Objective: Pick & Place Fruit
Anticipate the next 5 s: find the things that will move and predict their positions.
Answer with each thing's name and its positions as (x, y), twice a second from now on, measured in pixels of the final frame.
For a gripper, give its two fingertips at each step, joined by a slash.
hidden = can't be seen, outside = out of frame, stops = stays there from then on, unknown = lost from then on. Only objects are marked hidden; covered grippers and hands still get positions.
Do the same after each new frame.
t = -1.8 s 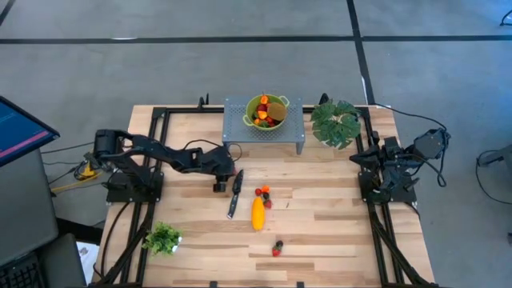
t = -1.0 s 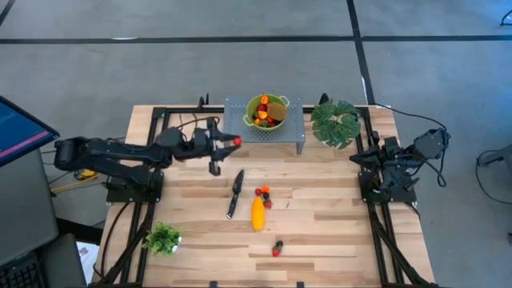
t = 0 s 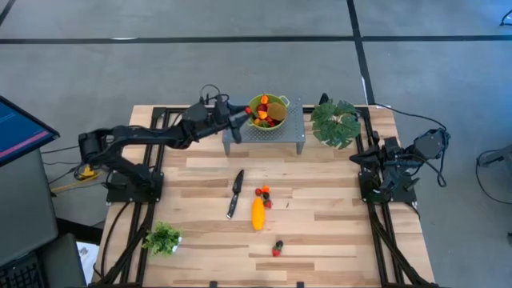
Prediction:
robot's left gripper: (249, 107)/(252, 112) (251, 109)/(254, 115) (251, 108)/(256, 117) (260, 142)/(261, 154) (257, 185)/(255, 197) (257, 194)/(254, 205) (274, 187)/(273, 197) (262, 187)/(261, 196) (261, 178)/(261, 187) (266, 185)/(265, 194) (266, 189)/(265, 196)

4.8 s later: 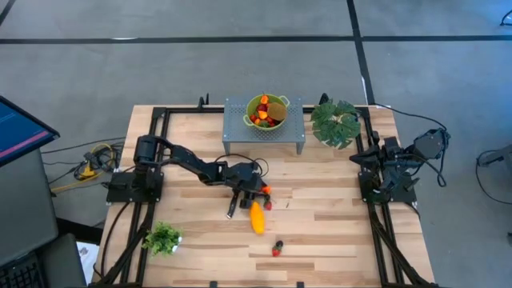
yellow papaya: (257, 218) (257, 218) (257, 218) (257, 218) (257, 218) (257, 218) (257, 218) (257, 218) (257, 218) (257, 220) (258, 228)
robot's left gripper: (266, 187)/(265, 196) (266, 190)/(265, 194) (267, 185)/(266, 190) (265, 145)/(265, 149) (261, 131)/(261, 132) (263, 150)/(263, 152) (261, 172)/(259, 181) (262, 192)/(259, 201) (269, 191)/(268, 200) (267, 191)/(266, 201) (264, 196)/(263, 206)

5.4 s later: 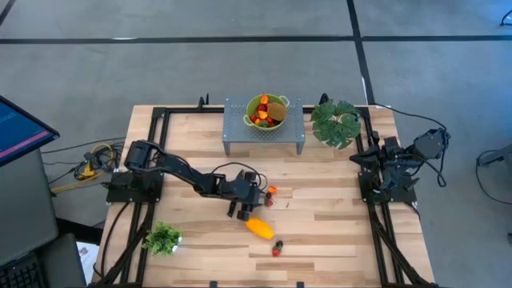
red strawberry: (269, 203) (270, 205) (270, 208) (271, 210) (272, 212) (272, 214) (272, 214) (272, 214) (273, 212) (275, 209) (276, 201)
yellow papaya: (258, 228) (260, 229) (261, 229) (263, 231) (266, 234) stops
robot's left gripper: (264, 194)/(263, 204) (268, 196)/(267, 206) (269, 202)/(267, 212) (272, 201)/(270, 212) (275, 209)/(273, 219) (275, 210)/(274, 218) (275, 210)/(274, 217) (275, 210)/(274, 217) (275, 210)/(274, 217) (278, 207)/(277, 215) (281, 199)/(280, 207)

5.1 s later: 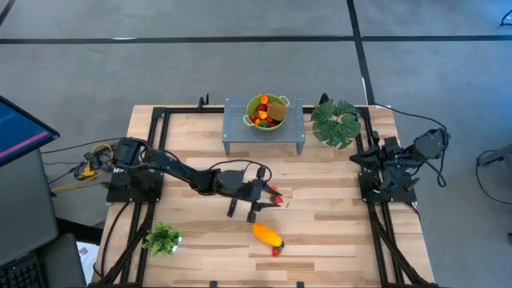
red strawberry: (277, 199) (278, 186) (278, 176) (268, 136) (258, 107) (259, 108) (257, 113) (256, 115) (256, 119) stops
robot's left gripper: (282, 196)/(280, 204) (282, 182)/(281, 190) (282, 176)/(282, 184) (273, 134)/(275, 143) (257, 97)/(261, 104) (260, 105)/(264, 112) (257, 104)/(264, 114) (264, 141)/(266, 155) (252, 198)/(248, 210) (265, 189)/(263, 203) (268, 179)/(268, 197)

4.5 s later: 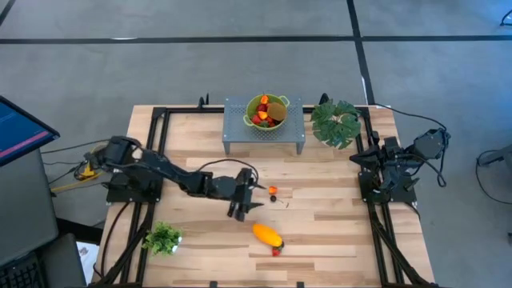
small orange fruit: (273, 190) (273, 190) (273, 190) (273, 190) (273, 192) (273, 194) (277, 189) (266, 134) (263, 120) (260, 111) (261, 115)
robot's left gripper: (265, 189)/(263, 203) (268, 179)/(268, 197) (270, 180)/(270, 196) (276, 185)/(276, 199) (275, 189)/(275, 197) (275, 191)/(275, 197) (279, 187)/(279, 193) (270, 132)/(272, 139) (260, 105)/(263, 110) (261, 107)/(265, 113) (259, 105)/(266, 117)

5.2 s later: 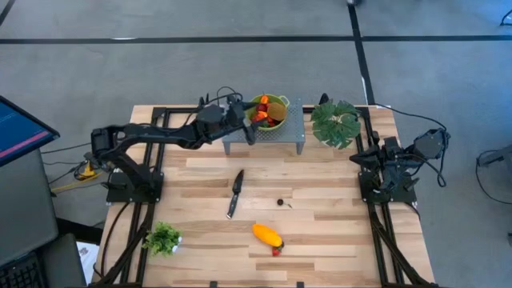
small orange fruit: (262, 115) (262, 116) (260, 113) (259, 111) (254, 106) stops
dark round berry: (280, 202) (282, 200) (281, 200) (281, 201) (280, 202) (280, 202) (280, 202) (280, 202) (280, 202) (280, 202) (280, 178)
robot's left gripper: (259, 103)/(266, 116) (256, 108)/(262, 121) (253, 108)/(259, 121) (253, 106)/(260, 119) (253, 107)/(261, 119) (271, 154)/(273, 170) (276, 188)/(273, 202) (278, 197)/(275, 210) (282, 199)/(280, 208) (282, 201)/(281, 206) (284, 197)/(283, 203)

